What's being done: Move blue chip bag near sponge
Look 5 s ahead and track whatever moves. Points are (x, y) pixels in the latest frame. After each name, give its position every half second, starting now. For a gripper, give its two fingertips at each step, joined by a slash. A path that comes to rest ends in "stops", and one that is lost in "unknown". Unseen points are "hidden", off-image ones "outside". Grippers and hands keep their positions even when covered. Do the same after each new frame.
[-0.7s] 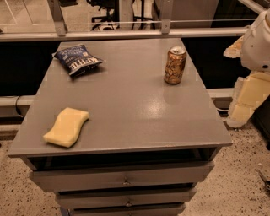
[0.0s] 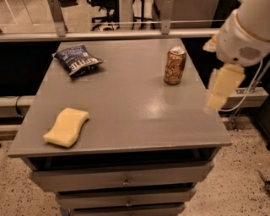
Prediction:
robot gripper: (208, 111)/(204, 48) (185, 100)/(182, 40) (162, 89)/(159, 32) (142, 82)/(142, 27) (119, 75)/(122, 24) (97, 71)/(102, 24) (81, 75)/(86, 30) (76, 78)/(82, 35) (74, 81)/(81, 39) (73, 78)/(79, 45) (75, 70)/(78, 53)

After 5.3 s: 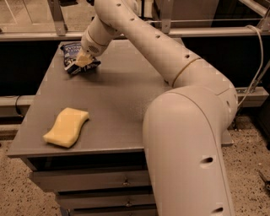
blue chip bag: (79, 58) (87, 59) (92, 63) (94, 71) (92, 86) (88, 92) (86, 96) (89, 98) stops
robot gripper: (78, 65)/(79, 56) (83, 59)/(83, 53) (88, 58)/(87, 52) (92, 63)/(91, 57) (95, 76)/(93, 67) (91, 87)/(89, 79) (91, 99)/(89, 90) (106, 110)/(97, 79) (126, 121)/(113, 58) (147, 113)/(148, 49) (176, 100)/(193, 36)

